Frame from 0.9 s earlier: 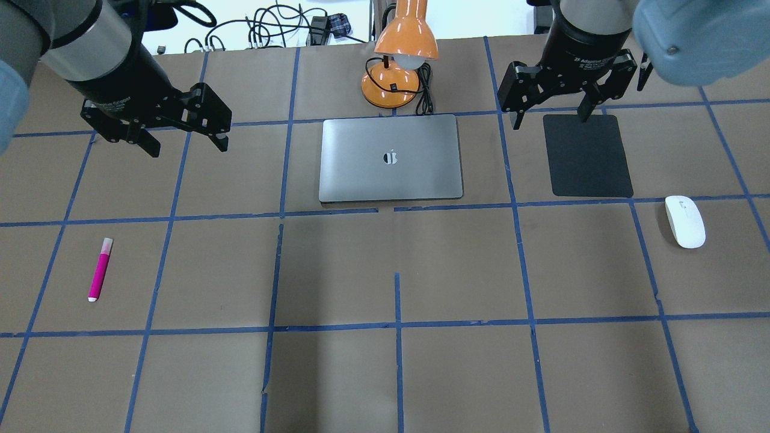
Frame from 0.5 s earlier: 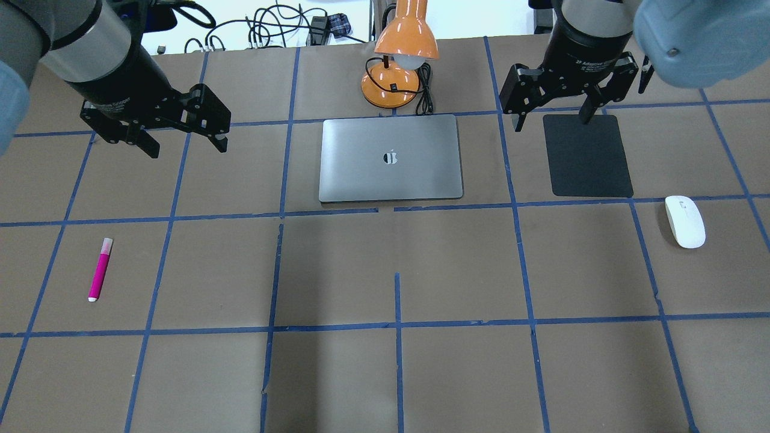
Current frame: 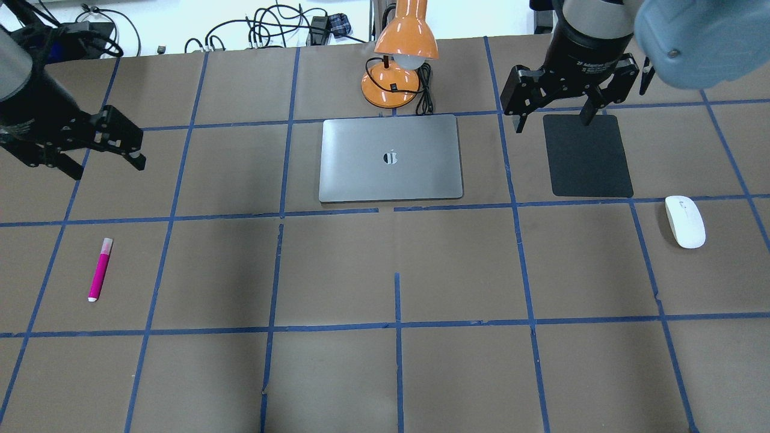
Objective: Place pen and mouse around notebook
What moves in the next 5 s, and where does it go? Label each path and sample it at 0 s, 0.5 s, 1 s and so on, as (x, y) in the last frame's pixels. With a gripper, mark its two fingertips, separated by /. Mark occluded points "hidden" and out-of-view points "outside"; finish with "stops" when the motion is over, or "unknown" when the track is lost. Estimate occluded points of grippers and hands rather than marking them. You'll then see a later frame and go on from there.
pink marker pen: (100, 269) (100, 269) (100, 269) (100, 269) (100, 269) (100, 269) (116, 259) (139, 243) (163, 227) (227, 221) (304, 220)
white computer mouse: (685, 221) (685, 221) (685, 221) (685, 221) (685, 221) (685, 221) (681, 206) (674, 184) (668, 161) (641, 156) (607, 157)
robot's left gripper: (116, 150)/(169, 143) (65, 196)/(108, 194) (93, 223)/(130, 228) (103, 240)/(136, 245) (111, 244)/(139, 246) (120, 246)/(133, 246) (120, 244)/(127, 244) (125, 234)/(132, 233) (177, 208)/(185, 204) (263, 198)/(269, 193) (346, 204)/(349, 197)
robot's right gripper: (522, 123)/(582, 119) (524, 123)/(583, 119) (602, 133)/(657, 131) (651, 170)/(699, 170) (667, 195)/(710, 192) (663, 206)/(704, 202) (663, 218)/(704, 214) (668, 216)/(696, 214) (661, 162)/(690, 158) (597, 146)/(623, 145) (583, 153)/(609, 152)

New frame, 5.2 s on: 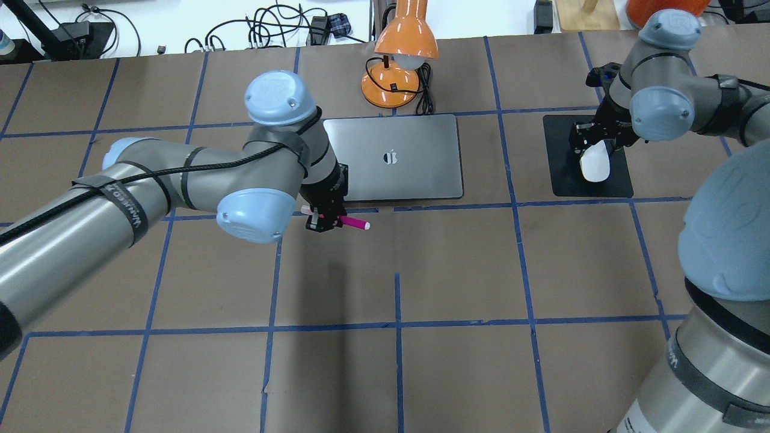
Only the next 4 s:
pink marker pen: (336, 219) (357, 230) (377, 240) (397, 250) stops
robot's left gripper: (370, 215)/(373, 209) (395, 232)/(397, 226) (405, 234)/(406, 227) (408, 238)/(410, 226) (383, 223)/(400, 187) (309, 198)/(350, 170) (234, 163)/(286, 149) (219, 143)/(274, 137) (211, 147)/(266, 143)
robot's right gripper: (582, 153)/(609, 153) (578, 141)/(619, 139) (570, 139)/(613, 134) (547, 133)/(595, 126) (534, 130)/(590, 123) (529, 127)/(592, 120) (511, 127)/(573, 120) (517, 131)/(579, 125) (519, 130)/(581, 126)

